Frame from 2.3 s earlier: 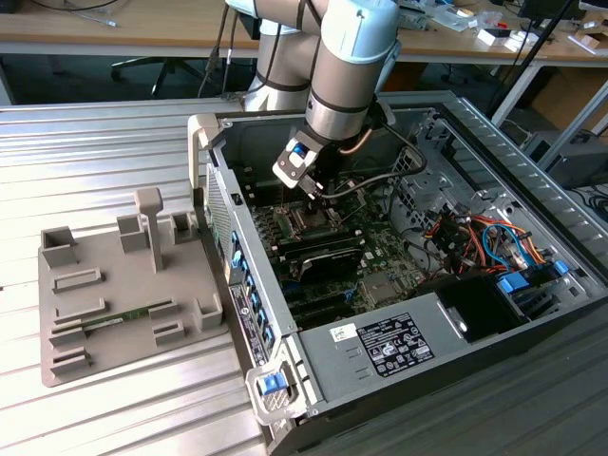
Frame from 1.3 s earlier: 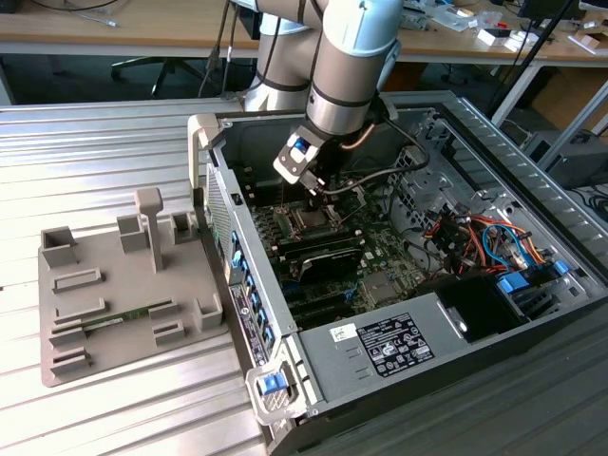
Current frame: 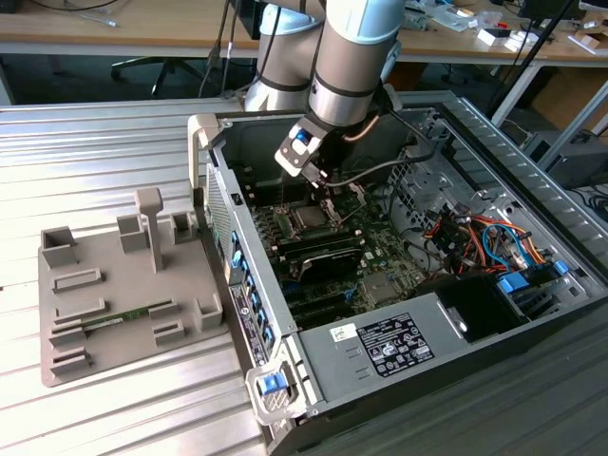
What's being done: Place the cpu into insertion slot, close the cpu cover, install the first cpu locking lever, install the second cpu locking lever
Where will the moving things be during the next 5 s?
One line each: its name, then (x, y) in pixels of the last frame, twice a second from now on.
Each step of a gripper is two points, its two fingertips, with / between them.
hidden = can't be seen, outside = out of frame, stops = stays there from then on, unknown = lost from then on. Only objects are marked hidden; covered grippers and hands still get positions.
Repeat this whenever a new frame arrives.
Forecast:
gripper: (312, 203)/(312, 203) (313, 201)/(313, 201) (313, 200)/(313, 200) (313, 200)/(313, 200) (315, 200)/(315, 200) (317, 199)/(317, 199) (319, 196)/(319, 196) (321, 194)/(321, 193) (322, 193)/(322, 192) (322, 191)/(322, 190) (323, 188)/(323, 187)

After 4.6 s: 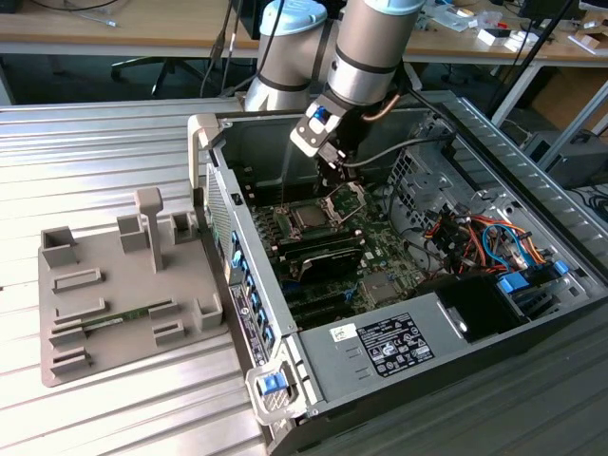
gripper: (323, 190)/(322, 190) (324, 187)/(324, 187) (324, 186)/(324, 185) (324, 185)/(324, 184) (325, 183)/(325, 183) (325, 182)/(325, 182) (325, 181)/(325, 181) (326, 180)/(326, 180) stops

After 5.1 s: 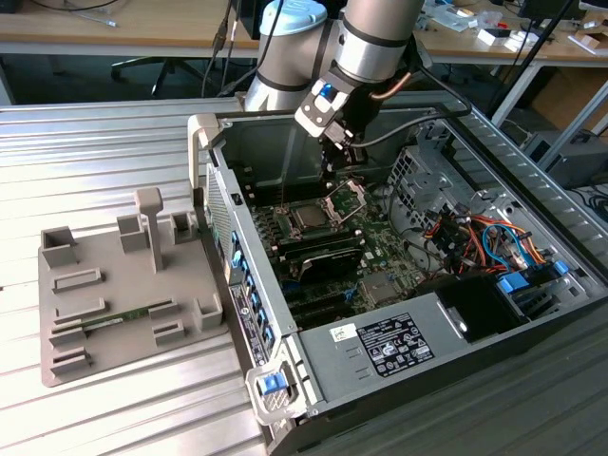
gripper: (327, 176)/(327, 176) (327, 176)/(327, 176) (329, 176)/(329, 176) (333, 176)/(333, 175) (335, 175)/(335, 175) (336, 175)/(336, 175) (338, 175)/(338, 175) (339, 175)/(339, 174) stops

